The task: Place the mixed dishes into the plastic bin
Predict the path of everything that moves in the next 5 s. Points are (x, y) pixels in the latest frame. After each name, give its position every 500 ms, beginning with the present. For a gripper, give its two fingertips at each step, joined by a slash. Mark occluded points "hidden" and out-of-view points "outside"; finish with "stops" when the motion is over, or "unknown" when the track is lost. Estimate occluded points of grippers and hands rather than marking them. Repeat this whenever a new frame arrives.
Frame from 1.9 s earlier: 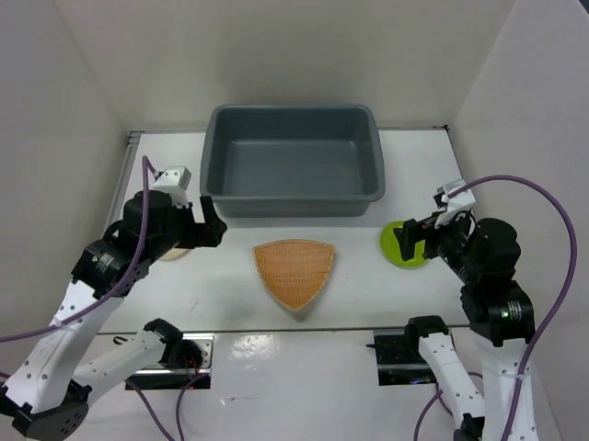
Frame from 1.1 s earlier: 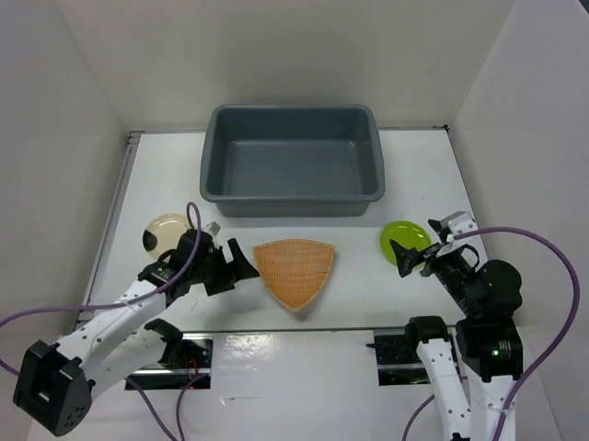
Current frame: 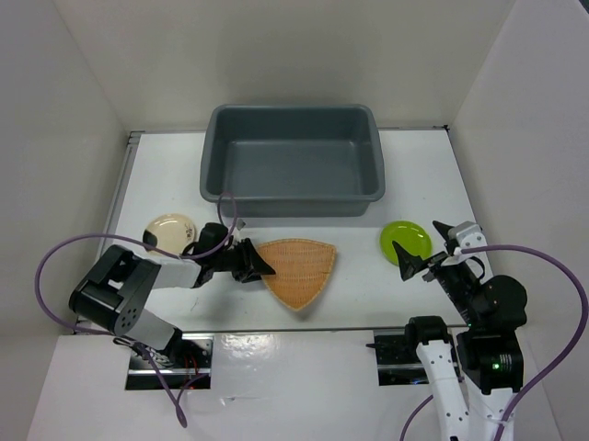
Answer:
triangular wicker tray: (295, 270) (296, 263) (316, 167) (326, 147) (332, 157) (328, 168) stops
cream plate with dark patch: (169, 237) (169, 237) (169, 237) (169, 237) (169, 237) (169, 237) (169, 237) (169, 237) (169, 237) (169, 237) (172, 225)
robot's left gripper: (269, 275)/(274, 271) (266, 259)/(266, 259) (289, 138)/(289, 138) (300, 151)/(300, 151) (311, 163)/(311, 163) (299, 176)/(308, 168) (249, 133)/(281, 124) (150, 216)/(171, 192) (168, 264)/(170, 235) (168, 268)/(168, 239) (169, 246)/(169, 239)
robot's right gripper: (394, 240)/(432, 221) (397, 241)/(436, 223) (401, 243)/(441, 225) (401, 243)/(442, 226) (402, 243)/(443, 227) (403, 245)/(444, 228) (405, 246)/(447, 230) stops

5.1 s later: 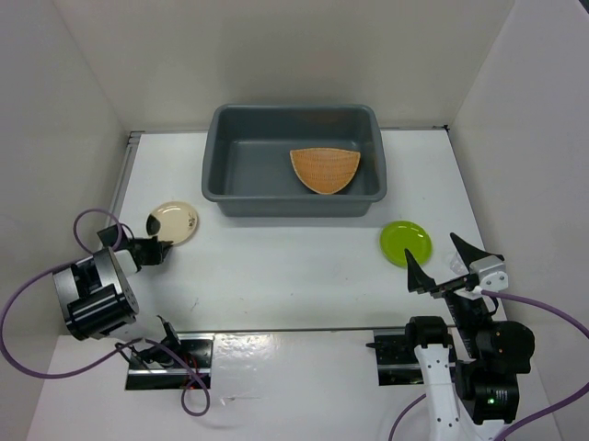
triangular wicker tray: (325, 170) (325, 170) (325, 170) (325, 170) (323, 173) (313, 173) (313, 172) (313, 163) stops
cream plate with dark patch: (172, 223) (146, 159) (262, 107) (320, 152) (322, 175) (316, 174) (316, 173) (316, 164) stops
robot's left gripper: (170, 244)/(170, 244) (146, 184)/(146, 184) (255, 129)/(255, 129) (305, 166)/(305, 166) (301, 192)/(314, 180) (313, 107)/(336, 95) (369, 241)/(394, 245) (358, 252)/(382, 256) (375, 257)/(399, 255) (390, 262)/(414, 255) (393, 259)/(404, 256)

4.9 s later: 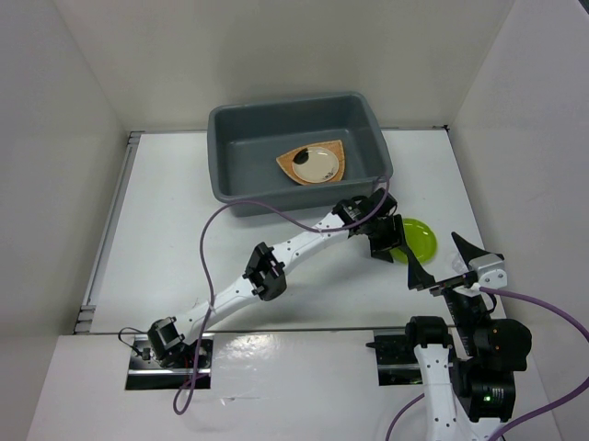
green plate: (411, 242) (429, 254) (437, 251) (436, 247) (436, 247) (439, 245) (434, 238) (436, 178) (374, 121) (327, 129) (315, 155)
robot's left gripper: (392, 260)/(409, 255) (395, 257)/(395, 257) (393, 257)/(406, 252) (398, 255)/(417, 247) (410, 254)/(426, 244) (417, 252)/(417, 252) (410, 246)/(410, 246) (413, 191)/(413, 191) (343, 129)/(343, 129) (308, 140)/(308, 140) (300, 165)/(300, 165)

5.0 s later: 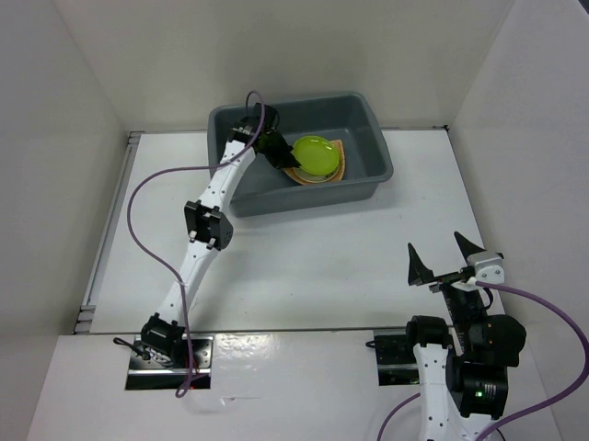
robot's left gripper: (299, 166)/(299, 166) (295, 179)/(308, 166) (259, 117)/(288, 108) (208, 205)/(239, 203) (233, 211)/(252, 206) (222, 202)/(241, 199) (224, 221)/(249, 215) (219, 224)/(244, 218) (215, 226)/(240, 220) (208, 228)/(234, 224) (212, 232)/(237, 228)
robot's right gripper: (411, 242)/(455, 231) (410, 242)/(454, 231) (409, 243)/(452, 231) (407, 243)/(451, 231) (409, 242)/(453, 231) (472, 218)/(518, 213) (457, 267)/(491, 251) (448, 274)/(476, 258) (446, 273)/(472, 259) (460, 259)/(461, 259) (440, 163)/(441, 162)

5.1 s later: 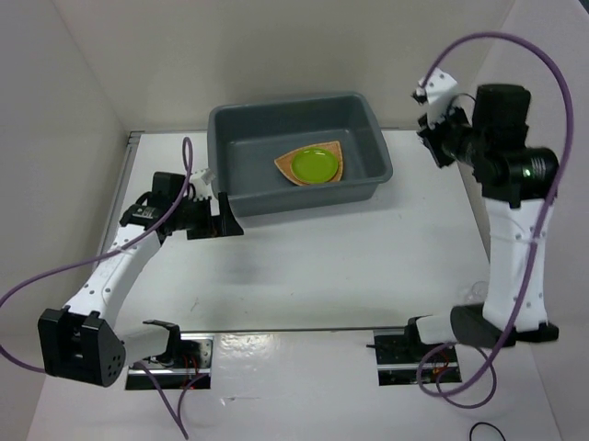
clear plastic cup: hidden hidden hidden hidden (272, 187) (272, 175) stops
robot's left gripper: (217, 234)/(242, 231) (193, 243)/(219, 235) (185, 242)/(213, 228) (191, 235)/(219, 221) (228, 214)/(253, 204) (230, 201)/(253, 191) (227, 196)/(250, 186) (225, 196)/(249, 186) (222, 195)/(246, 185) (218, 197)/(241, 187) (202, 198)/(228, 187)
robot's right gripper: (423, 142)/(424, 141) (293, 149)/(294, 148) (265, 190)/(266, 189) (261, 192)/(272, 168) (333, 130)/(358, 110) (428, 250)/(463, 241) (441, 281)/(477, 277) (456, 296)/(493, 293) (468, 301)/(477, 299) (461, 186)/(463, 185) (325, 134)/(326, 133)

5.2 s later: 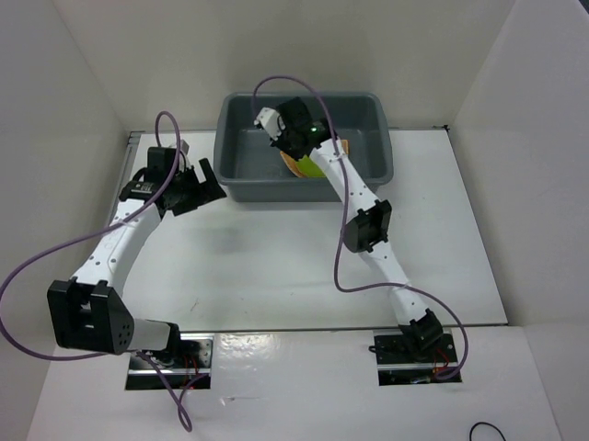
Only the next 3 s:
robot's left gripper: (197, 206)/(224, 194) (186, 214)/(215, 202) (178, 222)/(208, 209) (175, 222)/(204, 209) (176, 215)/(206, 202) (175, 177)/(205, 172) (184, 181)/(214, 179)
robot's right gripper: (294, 152)/(295, 150) (259, 143)/(260, 142) (261, 162)/(261, 161) (258, 161)/(262, 149) (258, 130)/(276, 106) (298, 137)/(321, 116) (381, 152)/(413, 137)

